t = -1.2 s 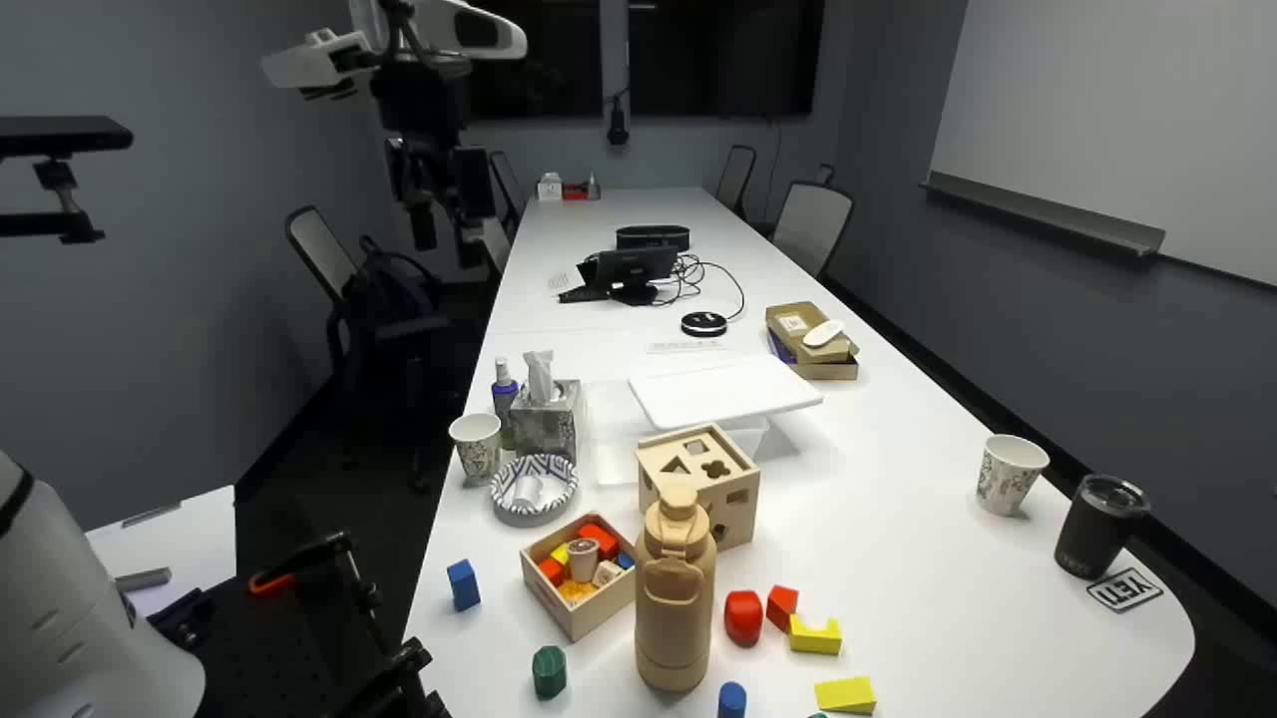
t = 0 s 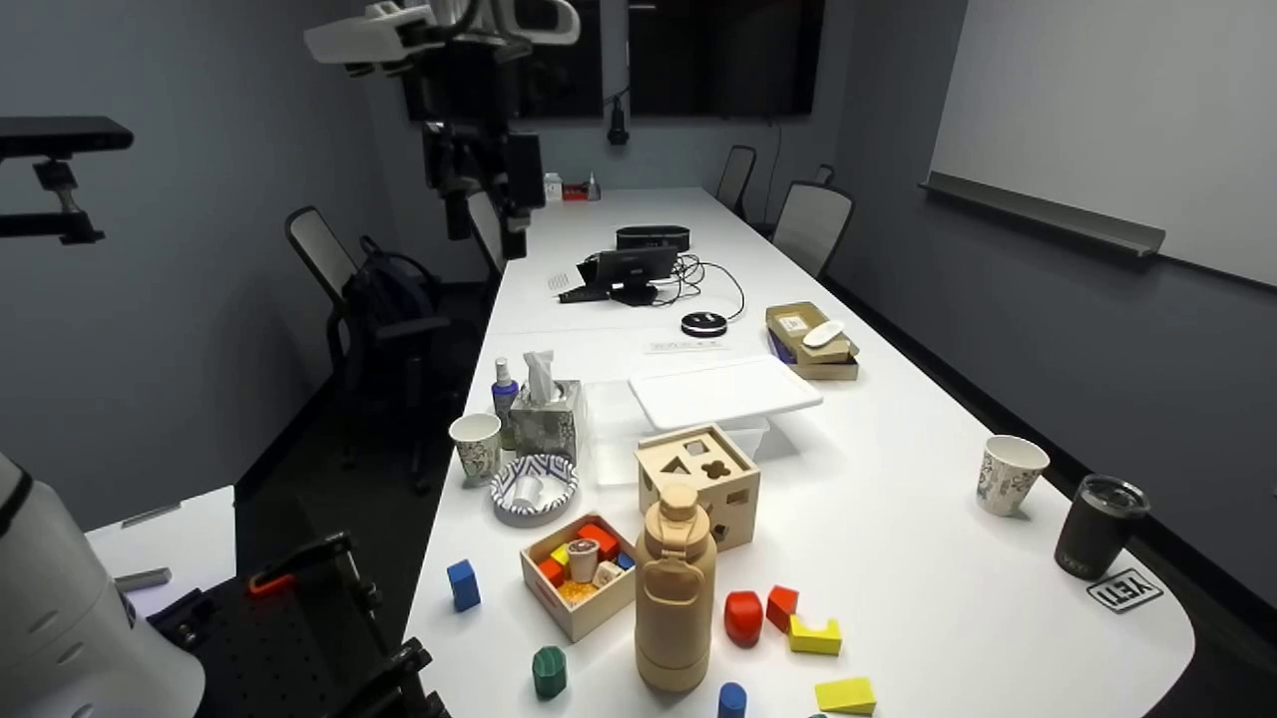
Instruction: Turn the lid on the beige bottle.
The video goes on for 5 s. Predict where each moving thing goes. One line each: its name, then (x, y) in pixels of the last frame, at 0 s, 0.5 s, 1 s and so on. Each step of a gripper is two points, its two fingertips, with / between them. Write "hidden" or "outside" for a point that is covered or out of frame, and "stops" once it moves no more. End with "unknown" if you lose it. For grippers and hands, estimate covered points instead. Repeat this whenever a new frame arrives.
gripper: (515, 257)/(463, 239) (670, 288)/(591, 267) (738, 389)/(654, 366) (746, 445)/(672, 418) (718, 483)/(647, 453) (713, 508)/(643, 475) (721, 505)/(649, 475) (703, 512)/(656, 492) (697, 511)/(662, 498) stops

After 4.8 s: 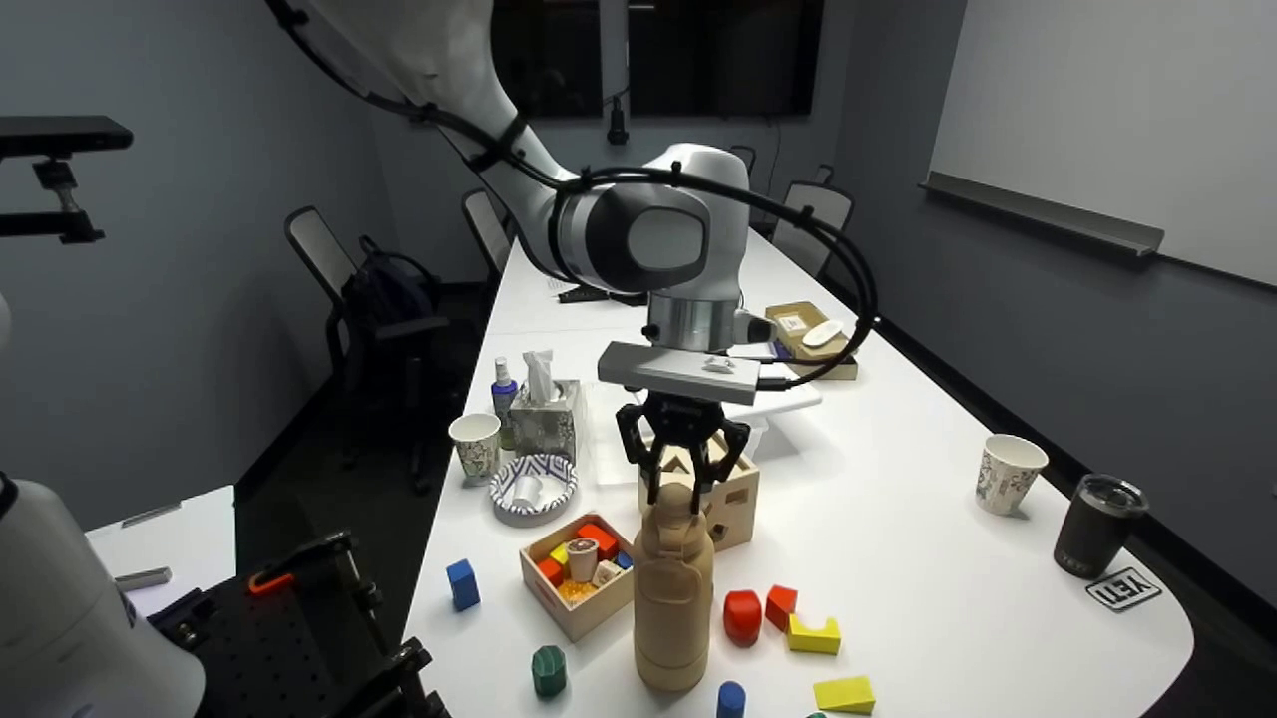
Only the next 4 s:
gripper: (697, 508)/(659, 500) (703, 507)/(664, 503) (699, 504)/(661, 502) (703, 502)/(665, 502) (700, 501)/(663, 503) (699, 501)/(663, 503) (708, 490)/(646, 494) (720, 450)/(646, 453) (705, 373)/(627, 361)

